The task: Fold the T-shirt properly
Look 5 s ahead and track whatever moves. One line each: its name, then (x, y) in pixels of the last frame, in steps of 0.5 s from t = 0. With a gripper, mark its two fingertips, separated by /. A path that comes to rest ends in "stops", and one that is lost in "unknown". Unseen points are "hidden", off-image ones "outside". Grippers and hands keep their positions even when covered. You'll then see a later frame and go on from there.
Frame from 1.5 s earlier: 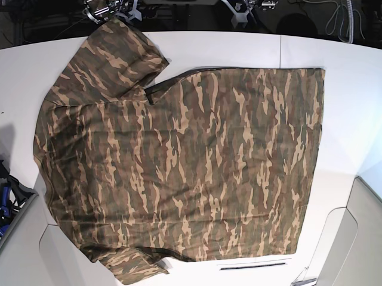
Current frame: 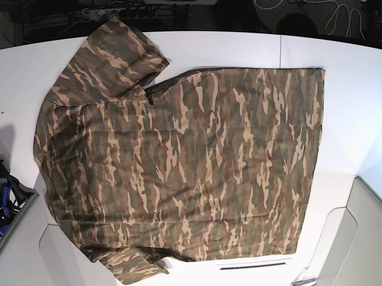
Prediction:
camouflage T-shirt: (173, 159) (173, 159) (173, 159) (173, 159) (173, 159) (173, 159) (173, 159) (172, 159) (172, 162) (173, 179) (175, 194)
robot's left gripper: outside outside (332, 39)/(319, 36) (343, 69)/(323, 65) (347, 89)/(330, 87) (324, 92)/(308, 91) (303, 78)/(289, 74) (296, 75)/(292, 74) (297, 87)/(296, 86) (305, 125)/(304, 125) (318, 158)/(316, 158)
robot's right gripper: outside outside (60, 49)/(42, 57) (53, 58)/(39, 59) (75, 56)/(62, 56) (107, 54)/(95, 54) (122, 51)/(109, 53) (118, 51)/(112, 51) (99, 69)/(99, 69) (77, 127)/(77, 127) (79, 170)/(79, 170)

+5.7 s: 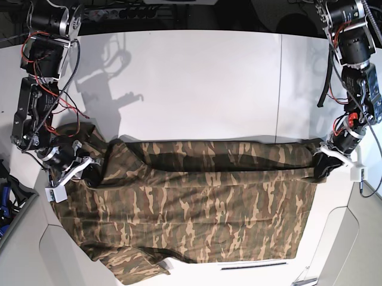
camouflage T-shirt: (177, 198) (177, 198) (177, 198) (177, 198) (177, 198) (176, 198) (175, 193) (170, 169) (171, 146) (173, 136) (173, 134)
robot's left gripper: (317, 179)/(316, 179) (312, 177)/(300, 178) (336, 167)/(325, 173) (335, 156)/(321, 163) (321, 156)/(305, 160) (308, 158)/(304, 159) (308, 157)/(306, 157) (300, 122)/(299, 121) (312, 98)/(310, 98) (318, 88)/(317, 87) (323, 89)/(312, 86)
robot's right gripper: (95, 183)/(95, 183) (104, 167)/(89, 166) (61, 181)/(48, 174) (46, 156)/(34, 148) (63, 147)/(52, 139) (72, 145)/(72, 145) (66, 137)/(65, 137) (54, 100)/(54, 100) (50, 74)/(50, 74) (43, 66)/(42, 66) (44, 65)/(34, 62)

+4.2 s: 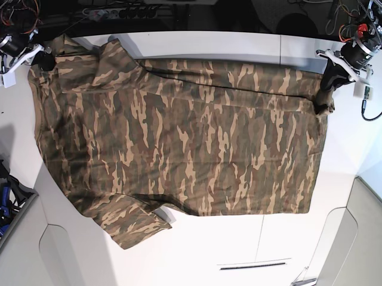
robot's left gripper: (322, 91)/(320, 91) (318, 89)/(316, 89) (331, 93)/(320, 90) (335, 92)/(325, 90) (331, 93)/(322, 92) stops
robot's right gripper: (49, 67)/(49, 67) (43, 66)/(42, 66) (26, 66)/(17, 62) (15, 78)/(5, 75) (67, 76)/(55, 76) (68, 75)/(56, 76) (64, 82)/(52, 82) (66, 78)/(62, 78) (63, 92)/(63, 92) (60, 123)/(60, 123) (56, 140)/(56, 140)

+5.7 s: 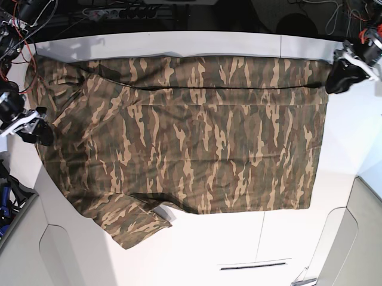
camouflage T-shirt: (174, 135) (174, 135) (174, 135) (174, 135) (174, 135) (175, 135) (178, 135) (178, 135) (178, 130) (175, 120) (173, 113)
robot's left gripper: (339, 94)/(330, 92) (362, 124)/(353, 123) (346, 164)/(336, 163) (329, 173)/(320, 175) (330, 170)/(321, 173) (314, 174)/(305, 178) (305, 179)/(296, 182) (300, 178)/(299, 178) (311, 187)/(309, 187) (308, 158)/(307, 158) (305, 146)/(304, 145)
robot's right gripper: (47, 143)/(33, 141) (23, 157)/(9, 153) (21, 174)/(11, 166) (26, 187)/(15, 179) (43, 171)/(32, 164) (66, 176)/(55, 170) (89, 179)/(77, 175) (83, 176)/(82, 176) (75, 177)/(74, 177) (64, 150)/(63, 150) (61, 133)/(59, 133)

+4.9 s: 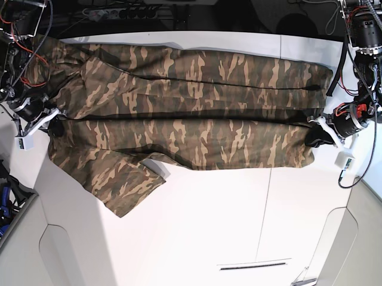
camouflage T-shirt: (173, 113) (173, 113) (171, 112) (171, 112) (171, 112) (171, 112) (172, 112) (173, 112) (175, 111) (176, 107) (175, 97)
robot's left gripper: (305, 146)/(304, 145) (314, 147)/(300, 142) (341, 168)/(327, 167) (335, 169)/(320, 168) (320, 164)/(307, 165) (308, 160)/(296, 161) (300, 158)/(299, 158) (299, 158)/(298, 158) (307, 168)/(306, 168) (312, 165)/(311, 165) (314, 147)/(313, 147)
robot's right gripper: (61, 135)/(60, 135) (63, 136)/(49, 135) (44, 159)/(31, 155) (44, 178)/(30, 173) (46, 184)/(34, 178) (53, 178)/(42, 170) (92, 184)/(79, 179) (101, 182)/(96, 181) (97, 187)/(96, 187) (77, 169)/(76, 169) (69, 139)/(68, 139)

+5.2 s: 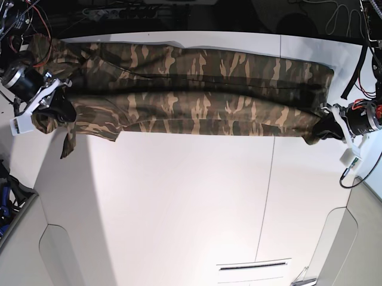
camouflage T-shirt: (174, 92) (173, 89) (171, 85) (171, 85) (171, 85) (173, 89) (175, 95) (175, 95) (175, 95) (174, 96) (177, 99)
robot's left gripper: (313, 136)/(312, 135) (311, 114)/(311, 114) (313, 114)/(304, 108) (348, 135)/(339, 131) (361, 126)/(348, 122) (339, 111)/(324, 107) (336, 107)/(319, 102) (335, 98)/(319, 95) (327, 95)/(313, 93) (307, 96)/(306, 96) (310, 125)/(308, 124)
robot's right gripper: (71, 121)/(70, 122) (74, 85)/(73, 86) (80, 78)/(62, 81) (36, 98)/(17, 100) (41, 74)/(41, 74) (61, 87)/(61, 87) (64, 96)/(64, 96) (65, 96)/(65, 96) (66, 96)/(66, 96) (65, 96)/(65, 96) (65, 108)/(61, 107)

